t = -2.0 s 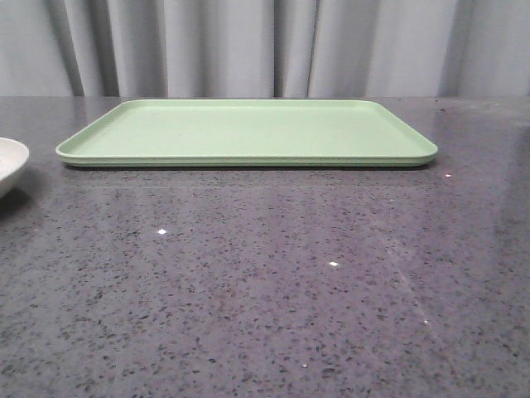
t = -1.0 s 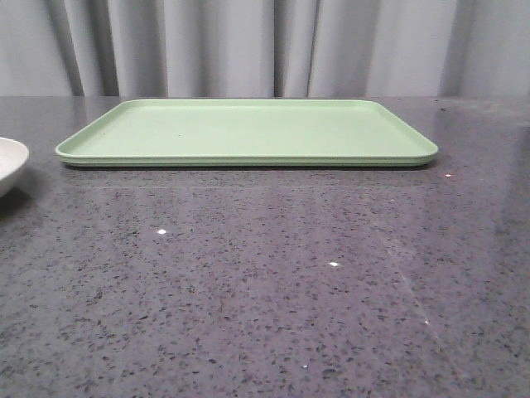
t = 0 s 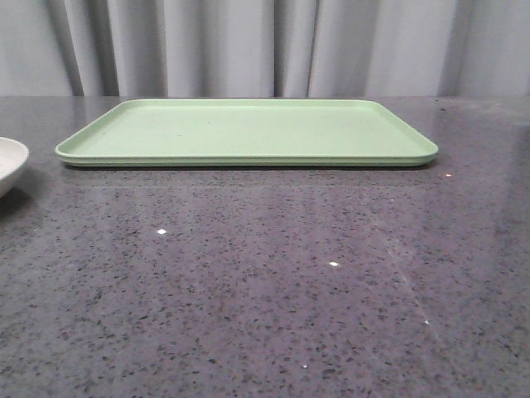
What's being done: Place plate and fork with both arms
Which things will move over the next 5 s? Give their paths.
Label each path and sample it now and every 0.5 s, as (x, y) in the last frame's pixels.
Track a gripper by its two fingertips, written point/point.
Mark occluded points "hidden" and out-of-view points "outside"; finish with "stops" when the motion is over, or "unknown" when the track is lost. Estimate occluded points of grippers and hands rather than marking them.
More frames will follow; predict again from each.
pale pink plate: (12, 165) (12, 165) (12, 165) (12, 165) (12, 165) (12, 165) (12, 165) (14, 166) (36, 176) (73, 92) (159, 55)
yellow fork: hidden hidden hidden hidden hidden hidden hidden hidden (25, 169) (75, 94) (183, 57)
light blue spoon: hidden hidden hidden hidden hidden hidden hidden hidden (1, 153) (29, 84) (136, 53)
robot's left gripper: outside outside outside outside outside outside outside outside outside outside (77, 46)/(79, 45)

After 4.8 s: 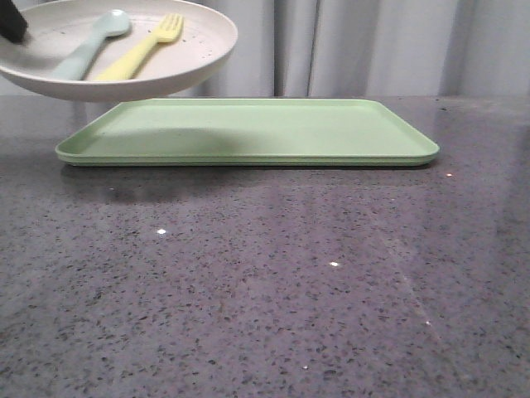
pale pink plate: (114, 50) (227, 63) (239, 94) (243, 116) (243, 122) stops
yellow fork: (141, 52) (246, 64) (256, 95) (259, 115) (258, 120) stops
light blue spoon: (89, 46) (205, 62) (218, 93) (222, 113) (221, 119) stops
robot's left gripper: (20, 34)/(22, 33) (146, 60)/(148, 59) (169, 98)/(171, 97) (165, 104)/(170, 101) (151, 99)/(176, 87) (75, 60)/(106, 51) outside outside stops
robot's right gripper: outside outside outside outside outside outside outside outside (284, 8)/(325, 12) (253, 86)/(291, 90) (251, 120)/(288, 123)

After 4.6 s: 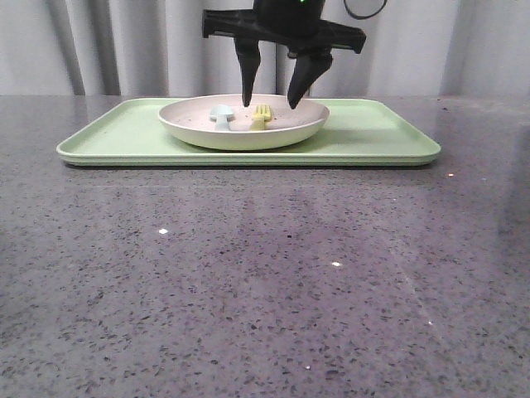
yellow fork: (258, 120) (262, 120) (265, 120) (267, 119) (277, 75) (331, 56) (354, 61) (351, 90) (339, 117) (335, 128) (335, 128)
robot's right gripper: (253, 97)/(290, 101) (251, 122)/(288, 125) (261, 125)/(277, 126) (264, 125)/(273, 126) (273, 80)/(281, 81) (326, 60)/(334, 60) (351, 65)/(360, 65) (348, 93)/(356, 93) (338, 92)/(366, 93) (349, 84)/(380, 85) (424, 94)/(463, 93)

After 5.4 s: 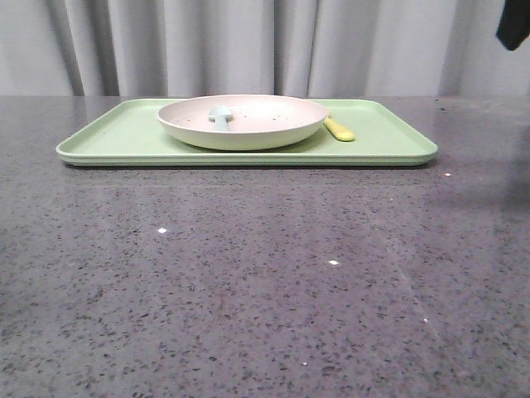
robot's right gripper: (507, 37)/outside outside stops

